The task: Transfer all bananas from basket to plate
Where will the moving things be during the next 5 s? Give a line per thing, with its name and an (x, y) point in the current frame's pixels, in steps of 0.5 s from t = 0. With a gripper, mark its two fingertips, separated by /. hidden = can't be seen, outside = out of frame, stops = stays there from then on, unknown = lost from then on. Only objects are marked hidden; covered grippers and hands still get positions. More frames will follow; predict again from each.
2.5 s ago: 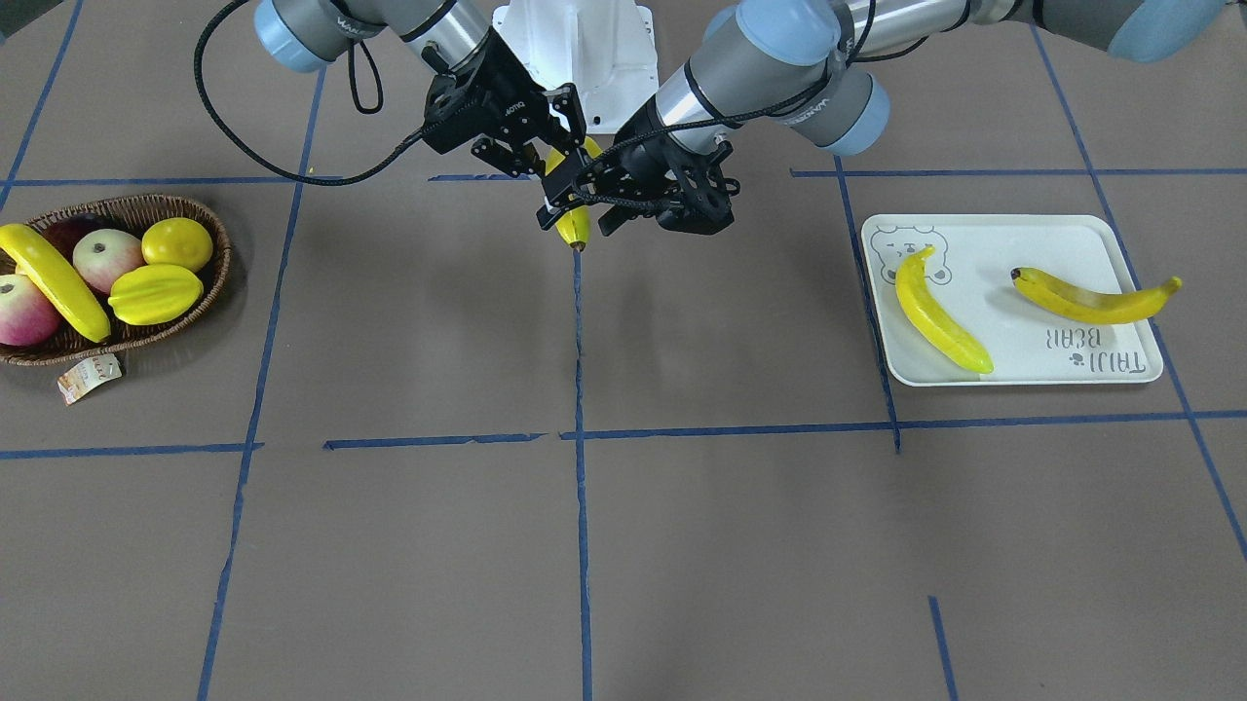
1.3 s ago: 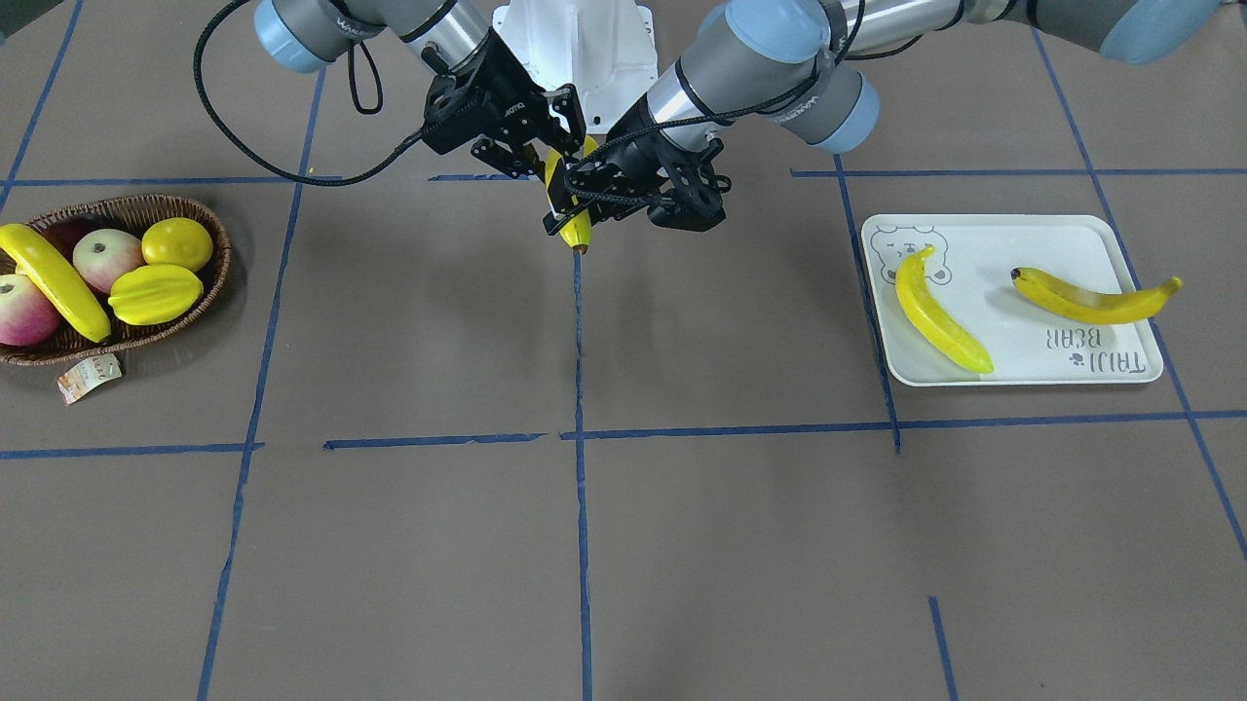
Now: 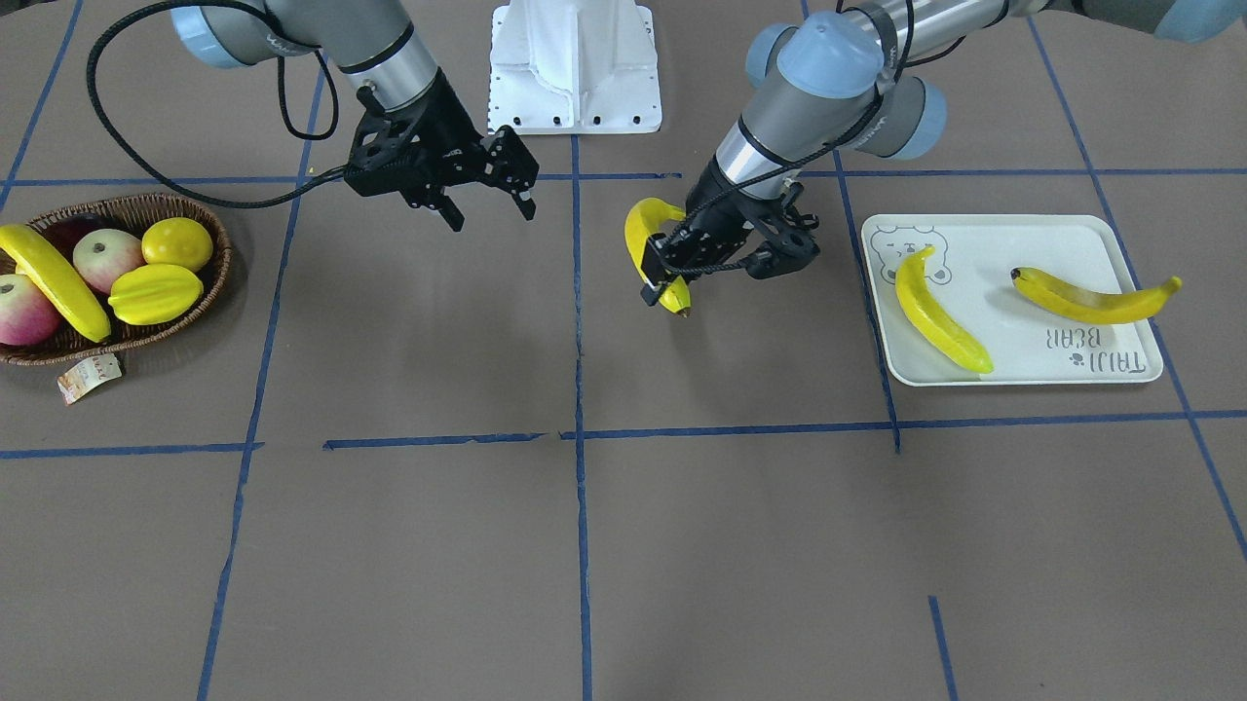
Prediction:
slender yellow banana: (651, 251) (761, 268) (871, 284) (962, 300) (970, 312) (973, 313) (976, 314) stops
robot's left gripper: (666, 296)/(646, 301) (784, 328)/(765, 342) (936, 314)/(913, 326) (995, 346)/(980, 361) (1005, 348)/(995, 364) (1015, 336)/(1006, 352) (1016, 336)/(1006, 354) (1019, 318)/(996, 359) (960, 287)/(928, 322) (885, 246)/(836, 261) (811, 224)/(749, 224)
robot's right gripper: (529, 217)/(463, 227) (465, 254)/(395, 252) (402, 270)/(327, 265) (393, 272)/(317, 268) (394, 271)/(318, 267) (394, 271)/(318, 267) (394, 272)/(318, 267) (395, 272)/(319, 267) (365, 264)/(287, 257) (253, 251)/(163, 251) (105, 235)/(9, 248)

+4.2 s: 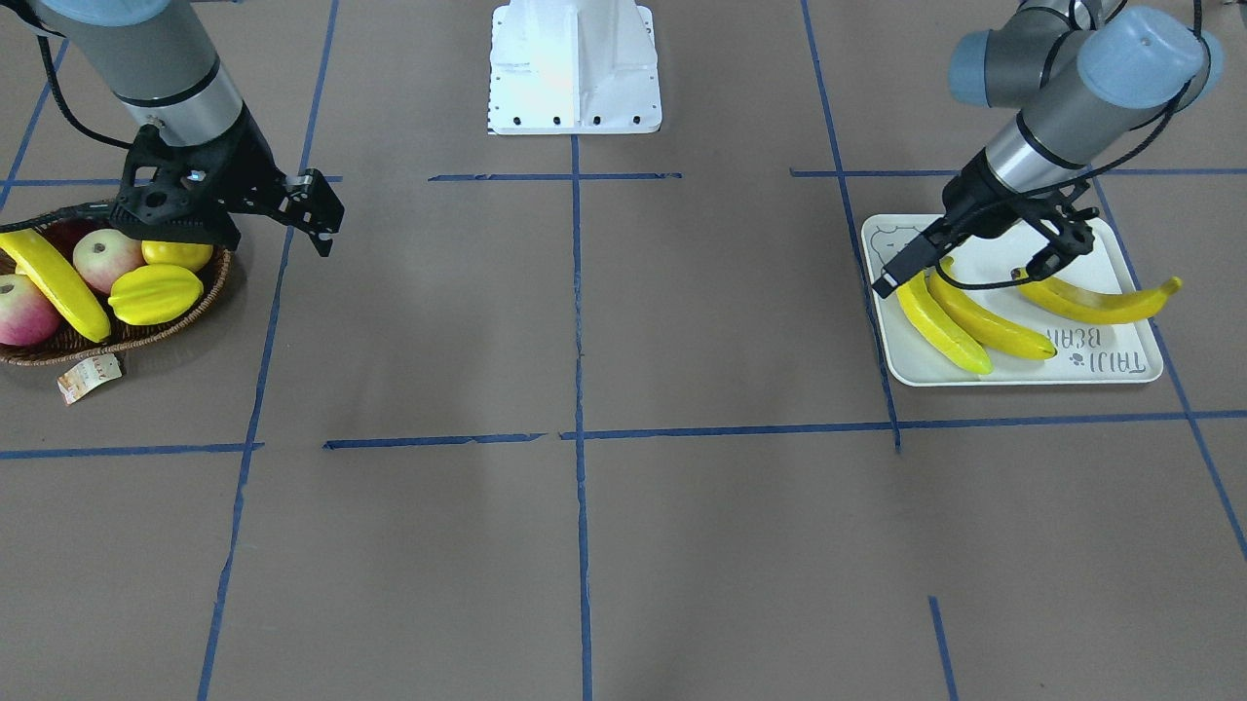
thick yellow banana: (53, 278) (53, 278) (53, 278) (53, 278) (53, 278) (53, 278) (54, 278) (56, 278) (39, 278) (14, 278) (26, 297)
robot's left gripper: (920, 268)/(883, 295) (863, 234)/(807, 240) (773, 220)/(708, 219) (755, 217)/(689, 215) (753, 216)/(687, 214) (753, 216)/(687, 214) (753, 217)/(687, 215) (754, 217)/(688, 215) (754, 217)/(688, 215) (750, 214)/(684, 211) (730, 210)/(664, 200)
robot's right gripper: (328, 251)/(244, 246) (179, 248)/(85, 254) (74, 230)/outside (29, 219)/outside (23, 219)/outside (53, 219)/outside (66, 221)/outside (61, 236)/(22, 254) (47, 235)/(13, 250) (26, 223)/outside (68, 248)/(32, 259)

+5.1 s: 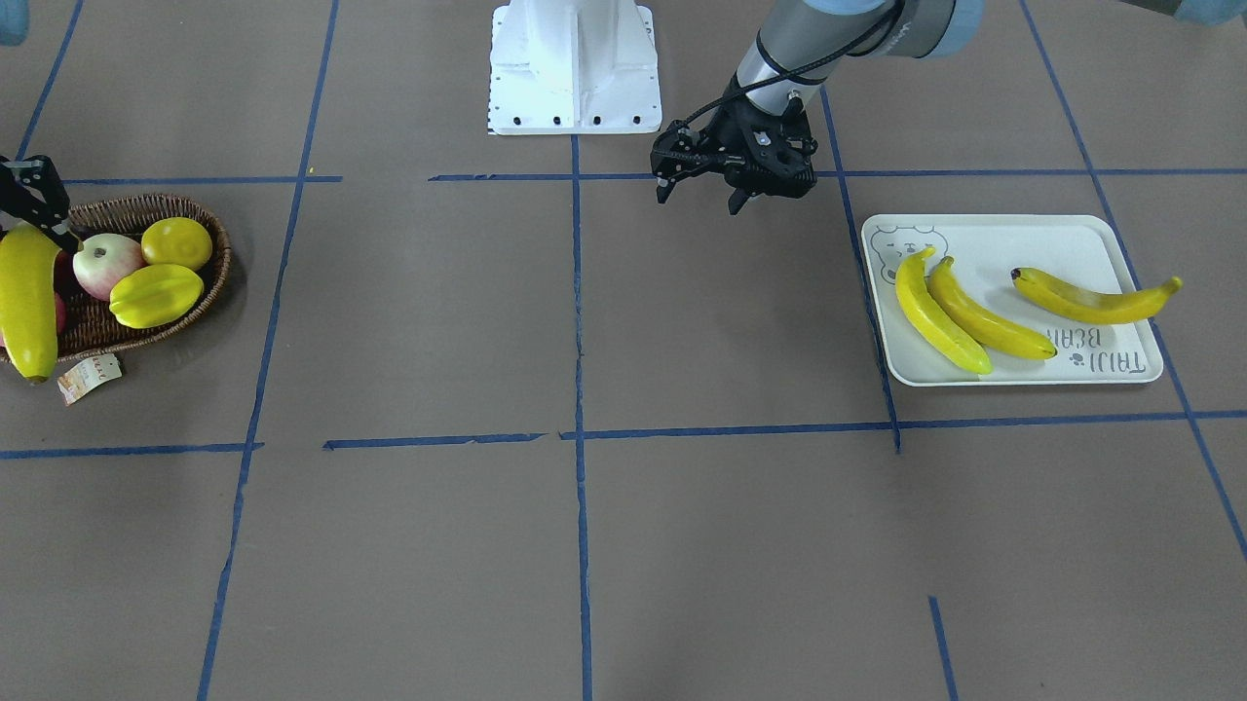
thick yellow banana: (27, 300) (180, 283) (332, 265) (465, 244) (512, 207) (527, 200) (531, 201) (533, 202) (535, 204) (574, 226) (646, 260)
robot's left gripper: (727, 210)/(661, 199) (708, 205)/(642, 192) (658, 216)/(597, 202) (596, 232)/(535, 221) (574, 247)/(513, 239) (554, 235)/(493, 227) (542, 231)/(493, 224) (528, 232)/(503, 229) (529, 232)/(504, 229) (551, 251)/(527, 249) (653, 305)/(631, 308)
robot's right gripper: (79, 250)/(44, 261) (237, 248)/(208, 260) (397, 241)/(374, 255) (506, 201)/(487, 217) (559, 160)/(542, 178) (570, 154)/(552, 172) (569, 157)/(552, 175) (568, 159)/(551, 176) (572, 147)/(537, 183) (563, 163)/(519, 200) (497, 223)/(441, 241)

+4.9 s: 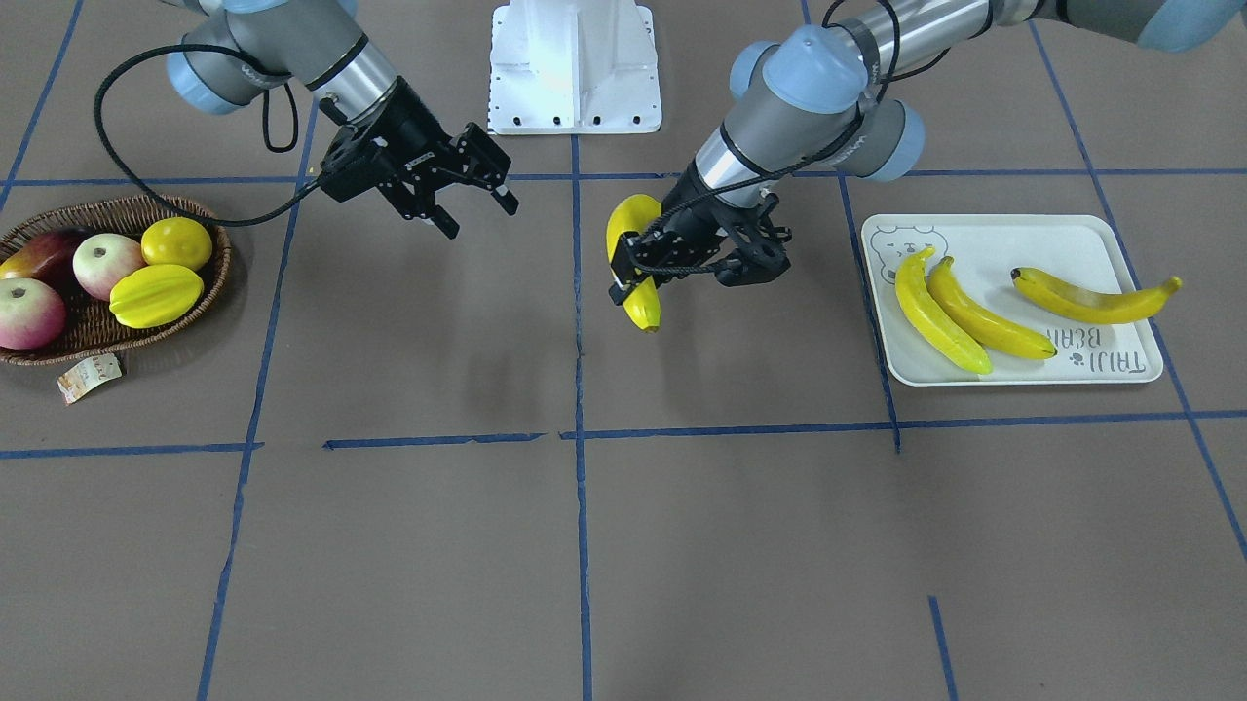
thick yellow banana: (633, 259) (722, 264) (812, 268) (873, 281) (902, 304) (926, 321) stops
robot's left gripper: (636, 297)/(614, 300) (751, 310)/(730, 322) (837, 294)/(816, 310) (903, 325)/(888, 344) (932, 352)/(920, 370) (947, 362)/(935, 379) (945, 365)/(933, 381) (944, 355)/(932, 371) (960, 340)/(935, 367) (1012, 326)/(972, 355) (1080, 310)/(1023, 321)
robot's right gripper: (512, 213)/(458, 235) (430, 253)/(366, 256) (348, 250)/(271, 250) (288, 242)/(208, 244) (280, 240)/(200, 243) (279, 235)/(199, 238) (280, 233)/(200, 237) (279, 234)/(199, 238) (279, 235)/(198, 238) (271, 238)/(190, 240) (212, 243)/(124, 245)

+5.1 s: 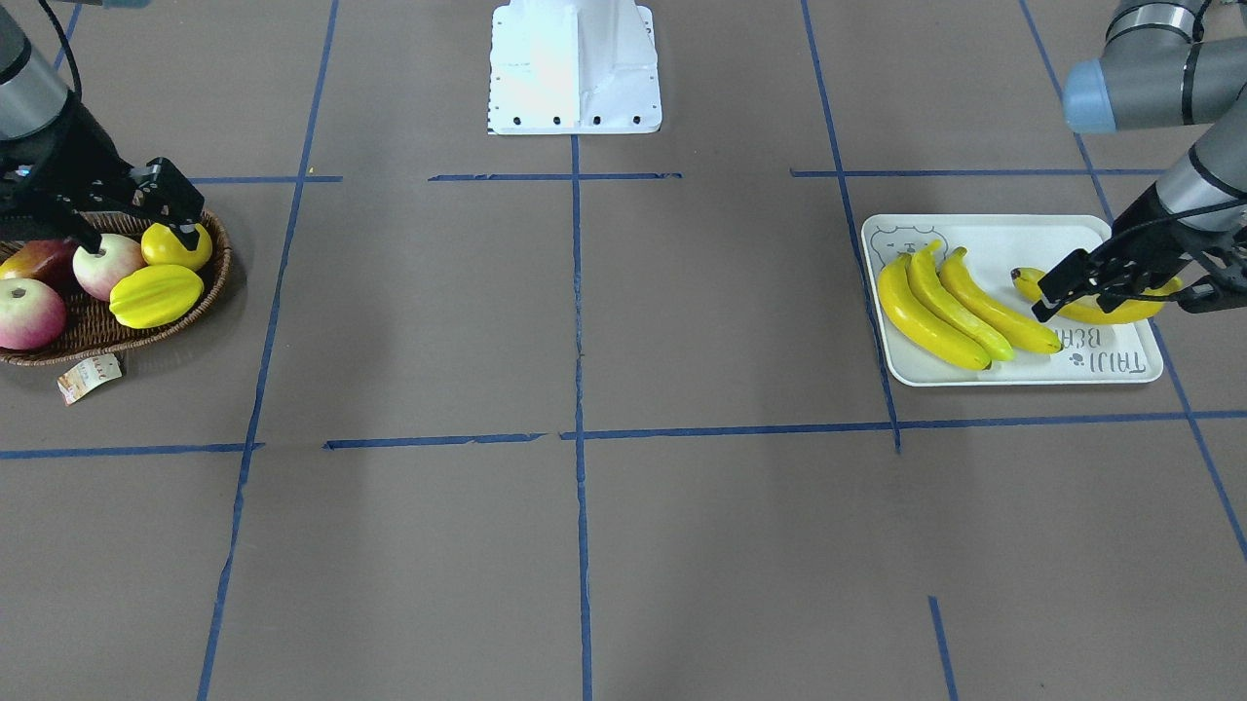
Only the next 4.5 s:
robot's left gripper: (1093, 309)/(1034, 318) (1203, 303)/(1127, 298) outside/(1228, 263) outside outside outside outside outside/(1240, 197) outside outside
robot's right gripper: (198, 244)/(108, 246) (51, 227)/outside outside outside outside outside outside outside stops

